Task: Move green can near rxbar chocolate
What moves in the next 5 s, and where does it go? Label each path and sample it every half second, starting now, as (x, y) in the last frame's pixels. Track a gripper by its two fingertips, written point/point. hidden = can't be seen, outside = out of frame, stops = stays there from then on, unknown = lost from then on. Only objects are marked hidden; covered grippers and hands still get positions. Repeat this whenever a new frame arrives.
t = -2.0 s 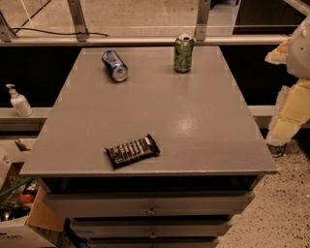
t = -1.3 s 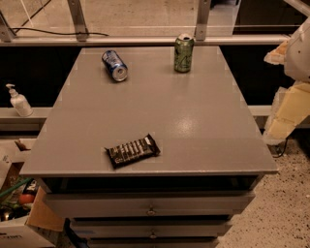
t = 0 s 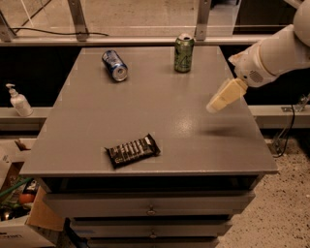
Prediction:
green soda can: (184, 53) (184, 53) (184, 53) (184, 53) (184, 53) (184, 53) (184, 53) (186, 50) (190, 50) (194, 52) (198, 53)
robot gripper: (209, 109)/(229, 60) (202, 101)/(224, 57) (196, 92)/(221, 53) (191, 82)/(219, 49) (186, 73)/(217, 45) (175, 66)/(204, 43) (170, 62)/(193, 43) (176, 58)/(186, 47) (180, 58)/(186, 49) (184, 60)/(190, 51) (187, 63)/(193, 53)

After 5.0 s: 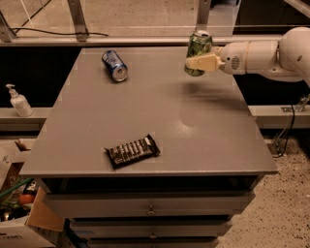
green soda can: (198, 53) (195, 56) (197, 58) (204, 67) (206, 77) (204, 87) (202, 97) (191, 106) (182, 116) (177, 123) (177, 123)
robot gripper: (187, 63)/(193, 53) (184, 66)/(190, 55) (185, 69)/(191, 58) (192, 79)/(198, 67) (194, 90)/(199, 76) (192, 101)/(198, 86) (191, 111)/(196, 96) (180, 122)/(186, 105) (172, 132)/(178, 114) (167, 139)/(173, 121) (167, 139)/(173, 121)

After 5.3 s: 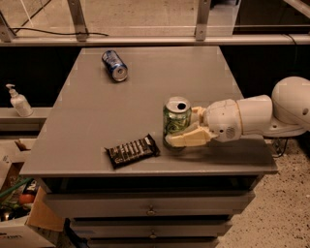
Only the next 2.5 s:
robot gripper: (167, 139)/(172, 122) (167, 143)/(174, 120) (175, 152)/(179, 112) (188, 155)/(190, 101) (204, 131)/(209, 79) (206, 105)/(220, 53)

